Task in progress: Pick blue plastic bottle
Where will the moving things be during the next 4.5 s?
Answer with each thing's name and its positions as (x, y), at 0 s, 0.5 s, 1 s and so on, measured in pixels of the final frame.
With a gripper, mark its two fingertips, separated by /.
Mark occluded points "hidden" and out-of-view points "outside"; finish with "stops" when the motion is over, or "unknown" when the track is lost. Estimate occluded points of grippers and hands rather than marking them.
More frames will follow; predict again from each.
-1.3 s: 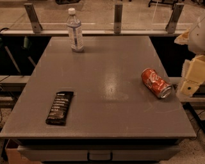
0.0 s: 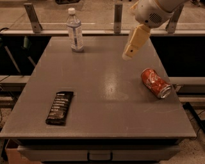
clear plastic water bottle: (75, 31) (75, 31) (75, 31) (75, 31) (75, 31) (75, 31) (75, 31) (77, 29) (83, 24) (89, 19)
robot gripper: (126, 59)/(124, 53) (121, 57)/(119, 51) (107, 49)/(108, 43) (91, 39)/(93, 34) (78, 37)/(81, 32) (69, 37)/(72, 32) (64, 35)/(68, 31) (67, 31)/(70, 28) (74, 26)/(76, 23) (79, 21)/(81, 18)

